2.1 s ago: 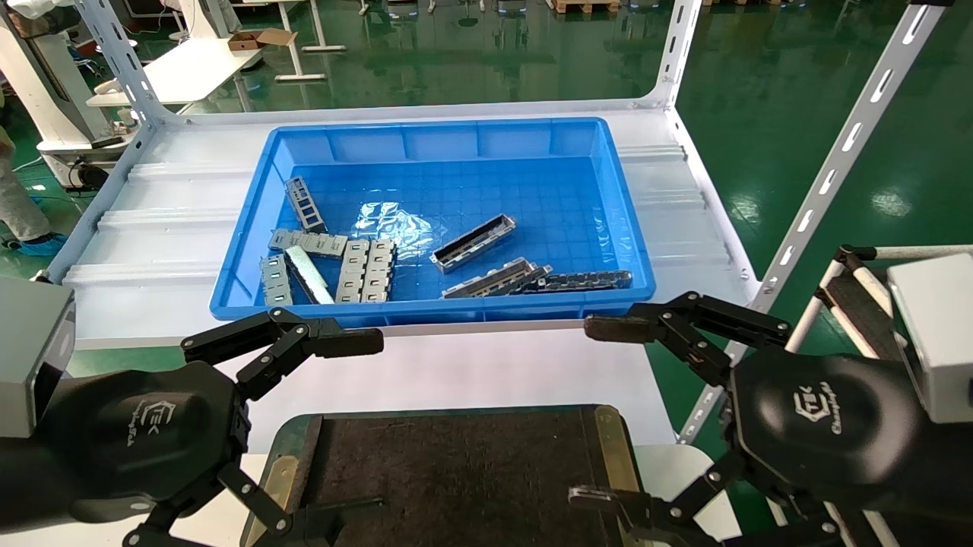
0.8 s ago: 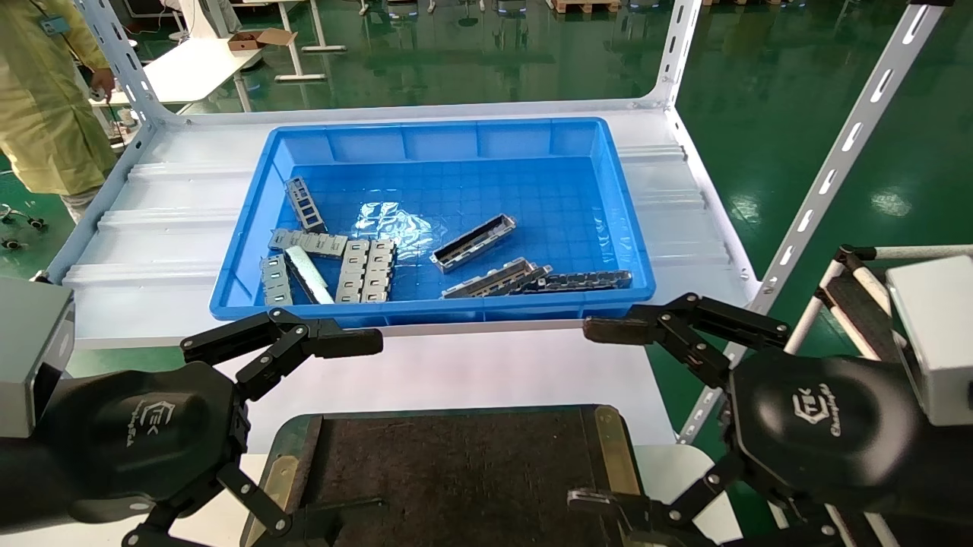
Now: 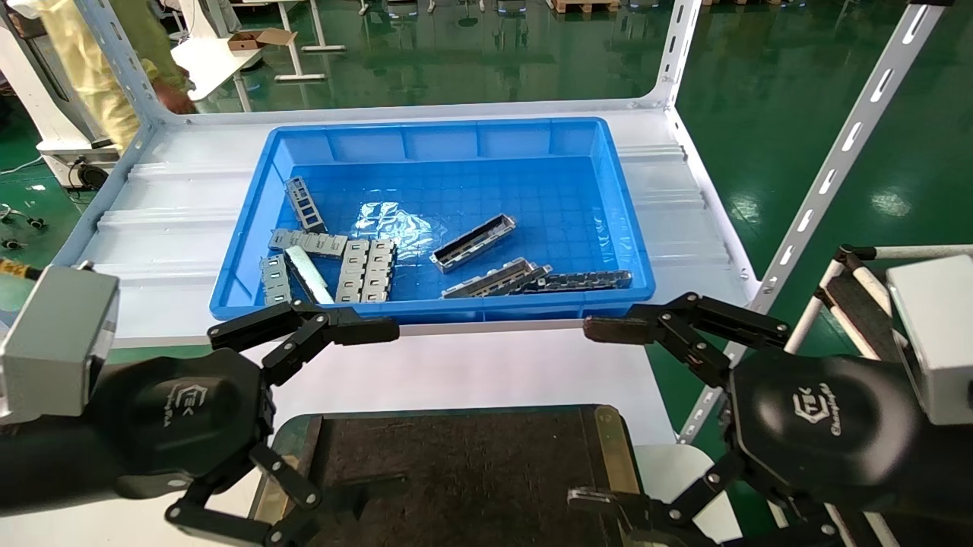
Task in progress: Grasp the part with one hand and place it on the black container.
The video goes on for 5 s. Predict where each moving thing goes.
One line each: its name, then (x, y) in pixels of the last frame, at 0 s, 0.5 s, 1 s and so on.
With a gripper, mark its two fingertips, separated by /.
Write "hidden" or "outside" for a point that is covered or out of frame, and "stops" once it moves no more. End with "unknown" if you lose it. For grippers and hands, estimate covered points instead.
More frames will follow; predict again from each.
silver metal channel part: (473, 243) (473, 243) (473, 243) (473, 243) (473, 243) (473, 243) (473, 243) (468, 239) (469, 221) (477, 179) (500, 262)
robot's left gripper: (380, 443)/(374, 321) (436, 348)/(416, 258) (465, 278)/(438, 214) (480, 244)/(445, 198) (464, 234)/(424, 200) (472, 242)/(431, 210) (470, 249)/(430, 220) (467, 251)/(435, 229) (467, 234)/(451, 223) (482, 193)/(472, 186) (512, 219)/(503, 207)
robot's right gripper: (616, 475)/(617, 344) (616, 475)/(617, 344) (616, 475)/(617, 344) (616, 475)/(617, 344) (616, 475)/(617, 344) (616, 475)/(617, 344) (614, 473)/(615, 345) (603, 456)/(606, 355) (591, 424)/(593, 378) (589, 406)/(589, 395) (589, 404)/(589, 397)

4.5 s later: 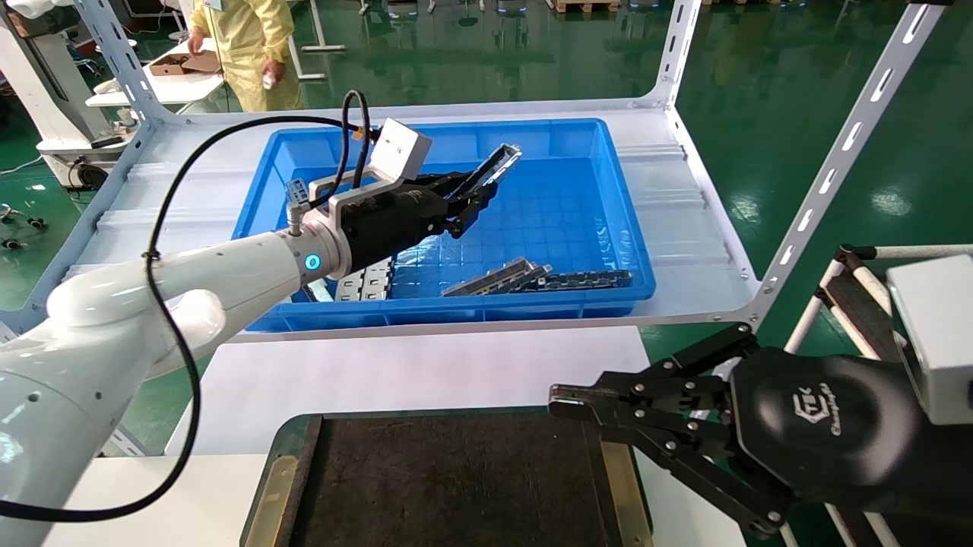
silver metal channel part: (477, 179) (500, 262) (523, 344) (534, 408) (527, 443) (520, 452) (511, 453) (506, 459) stops
robot's left gripper: (482, 193)/(472, 186) (512, 219)/(503, 207) (516, 317)/(509, 303) (530, 438)/(522, 424) (528, 468)/(518, 459) (523, 456)/(512, 452) (511, 457)/(500, 456) (506, 468)/(495, 469) (504, 480)/(493, 481) (503, 476)/(492, 477) (502, 472)/(491, 473)

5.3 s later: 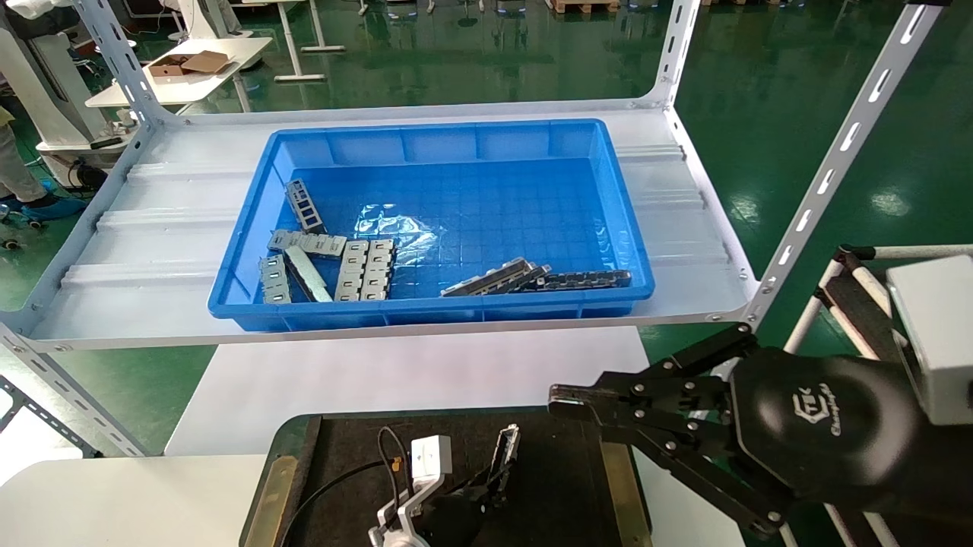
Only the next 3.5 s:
robot's left gripper: (505, 472)/(494, 473) (504, 475)/(493, 476) (504, 475)/(491, 477) (510, 453)/(485, 457) (508, 403)/(466, 404) (505, 409)/(459, 398) (493, 442)/(450, 415) (472, 482)/(432, 440)
robot's right gripper: (589, 404)/(589, 397) (589, 404)/(589, 397) (589, 407)/(590, 394) (592, 427)/(594, 376) (605, 459)/(607, 354) (615, 474)/(616, 344) stops

